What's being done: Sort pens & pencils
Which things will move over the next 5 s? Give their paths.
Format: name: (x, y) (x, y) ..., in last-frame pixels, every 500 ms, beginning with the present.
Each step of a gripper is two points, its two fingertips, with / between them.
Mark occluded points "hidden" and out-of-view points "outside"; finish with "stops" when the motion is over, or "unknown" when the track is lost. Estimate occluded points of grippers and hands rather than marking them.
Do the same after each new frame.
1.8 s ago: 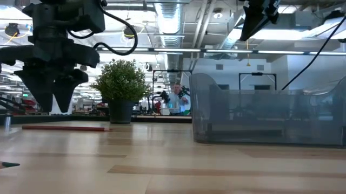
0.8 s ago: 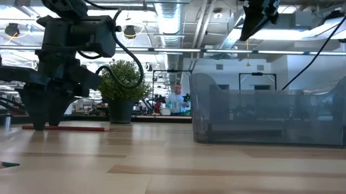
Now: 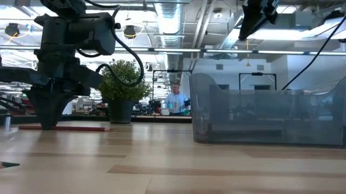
red pencil: (65, 128) (65, 128) (111, 94) (151, 30) (163, 10) (167, 3) hidden hidden hidden hidden (192, 11)
robot's left gripper: (52, 135)/(50, 135) (53, 134)/(52, 134) (99, 99)/(99, 99) (147, 33)/(147, 33) (165, 10)/(165, 9) outside outside outside outside outside (161, 12)/(158, 9)
robot's right gripper: (239, 39)/(241, 40) (239, 39)/(241, 40) (237, 36)/(239, 38) (214, 12)/(216, 16) outside outside outside outside outside outside outside

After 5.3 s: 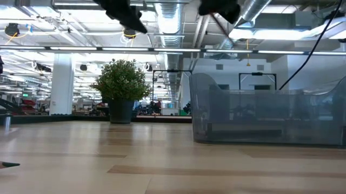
red pencil: (218, 24) (257, 46) (264, 90) (268, 114) (270, 125) (272, 133) stops
robot's left gripper: (147, 32)/(144, 30) (129, 47)/(126, 45) (127, 48)/(124, 46) (127, 49)/(124, 46) (127, 49)/(125, 47) (126, 34)/(123, 30) outside outside outside outside outside
robot's right gripper: (198, 11)/(199, 14) (234, 41)/(232, 45) (240, 92)/(240, 94) (237, 108)/(236, 109) (236, 105)/(234, 108) (210, 10)/(210, 19) outside outside/(211, 2) outside/(210, 5) outside/(211, 6) (213, 1)/(213, 8)

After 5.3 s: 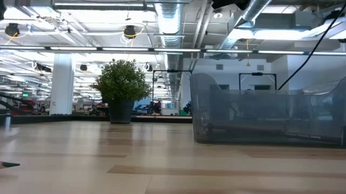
green pencil: (6, 165) (6, 165) (6, 165) (5, 165) (9, 160) (17, 152) (29, 146) (84, 57) hidden hidden hidden
robot's left gripper: outside outside outside outside outside outside outside (50, 69)/(50, 69) (112, 12)/(112, 11) outside outside
robot's right gripper: (214, 1)/(213, 8) (213, 1)/(214, 8) (213, 1)/(214, 8) (213, 1)/(214, 8) (213, 1)/(214, 8) (213, 1)/(214, 8) (213, 1)/(214, 8) outside/(212, 5) outside outside outside

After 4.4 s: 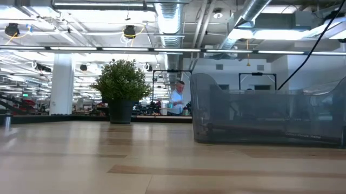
red pencil: (272, 133) (272, 133) (272, 133) (272, 133) (272, 133) (272, 133) (272, 133) (272, 133) (275, 134) (279, 134) (279, 134)
green pencil: hidden hidden hidden hidden hidden hidden (234, 28) (258, 47) (273, 93) (274, 118) (273, 130)
robot's left gripper: outside outside outside outside outside outside (105, 26)/(102, 23) stops
robot's right gripper: outside outside outside outside outside outside (206, 17)/(206, 20) (232, 33)/(232, 35) (247, 90)/(245, 92) (244, 112)/(243, 113) (240, 108)/(239, 109)

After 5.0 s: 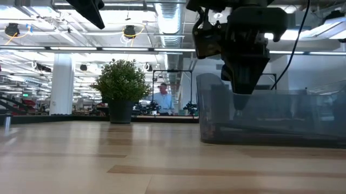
robot's left gripper: (104, 28)/(101, 25) (109, 24)/(107, 22) outside outside (74, 2)/outside (79, 20)/(80, 17) (83, 10)/(80, 6) (87, 23)/(85, 19) (93, 33)/(90, 30) (95, 51)/(92, 49) (94, 57)/(92, 55)
robot's right gripper: (240, 108)/(239, 109) (204, 21)/(204, 25) outside outside outside outside (285, 5)/(284, 8) (279, 20)/(278, 23) (276, 31)/(275, 33) (274, 43)/(272, 45) (274, 44)/(272, 45)

